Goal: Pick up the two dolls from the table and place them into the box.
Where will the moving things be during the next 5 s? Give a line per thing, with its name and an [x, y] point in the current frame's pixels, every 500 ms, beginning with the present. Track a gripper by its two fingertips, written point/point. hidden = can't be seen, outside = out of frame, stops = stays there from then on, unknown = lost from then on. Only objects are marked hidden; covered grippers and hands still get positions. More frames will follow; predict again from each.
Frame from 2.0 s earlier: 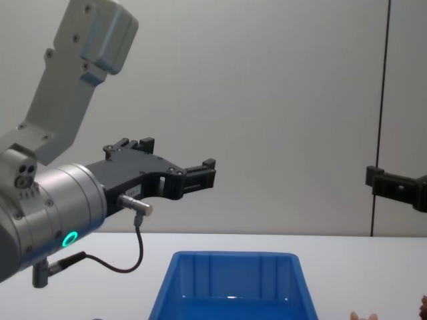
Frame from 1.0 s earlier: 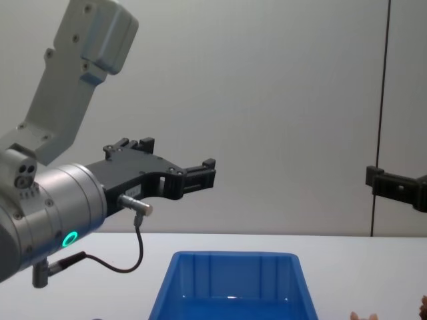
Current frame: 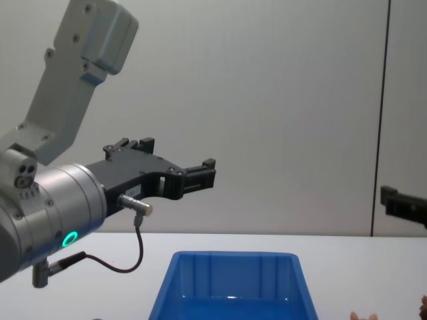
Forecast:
brown toy animal: [424, 309] [424, 309] [424, 309] [424, 309] [423, 309] [422, 305] [403, 290] [358, 267] [313, 244] [271, 279] [252, 316]
right gripper: [386, 195]/[426, 179] [401, 248]/[426, 233] [409, 295]/[426, 279] [408, 315]/[426, 299] outside outside outside outside [284, 252]/[307, 239] [246, 262]/[284, 244] [219, 278]/[275, 255]

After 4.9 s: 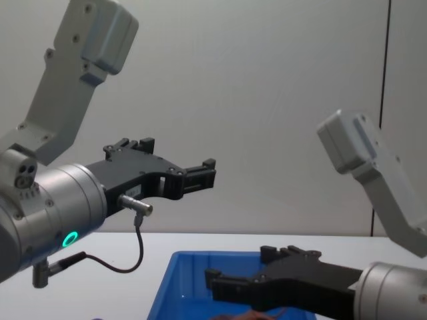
pink toy pig: hidden hidden [364, 317] [364, 317] [363, 317] [363, 317] [362, 317] [364, 310] [355, 260] [309, 227] [275, 266]
right gripper: [211, 278]/[267, 254] [251, 279]/[309, 257] [314, 282]/[377, 263] [356, 303]/[423, 285] outside outside outside [360, 319]/[386, 319] [343, 272]/[371, 262] [296, 233]/[325, 222] [258, 242]/[300, 227]

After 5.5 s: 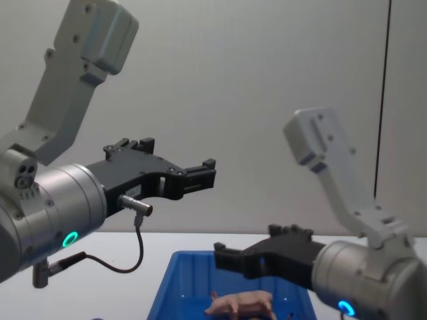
blue rounded toy: [97, 319] [97, 319] [97, 319] [97, 319] [97, 319] [97, 319] hidden hidden [97, 319] [98, 319] [107, 296]
left gripper: [148, 143]/[210, 165] [148, 143]/[210, 165] [148, 143]/[210, 165] [139, 148]/[201, 171] [107, 179]/[170, 200] [79, 225]/[141, 241] [75, 261]/[133, 274] [70, 294]/[126, 306] [75, 313]/[128, 318] [86, 319]/[119, 319] [97, 289]/[116, 292]
right gripper: [219, 251]/[274, 232] [290, 234]/[350, 217] [344, 233]/[408, 218] [367, 234]/[425, 221] [376, 234]/[426, 222] stops

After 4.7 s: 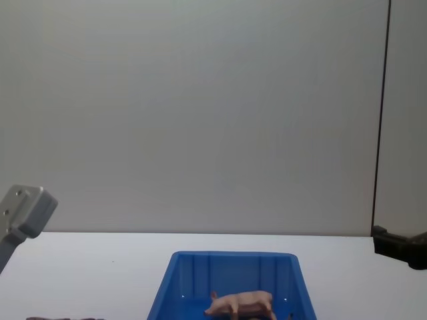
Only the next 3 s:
blue rounded toy: [99, 319] [112, 281] [137, 227] [184, 192] hidden hidden hidden
left gripper: [91, 319]/[111, 319] [102, 269]/[120, 273] [125, 209]/[143, 215] [172, 174]/[189, 180] [201, 166]/[228, 177] [215, 171]/[255, 190] [223, 174]/[272, 198]

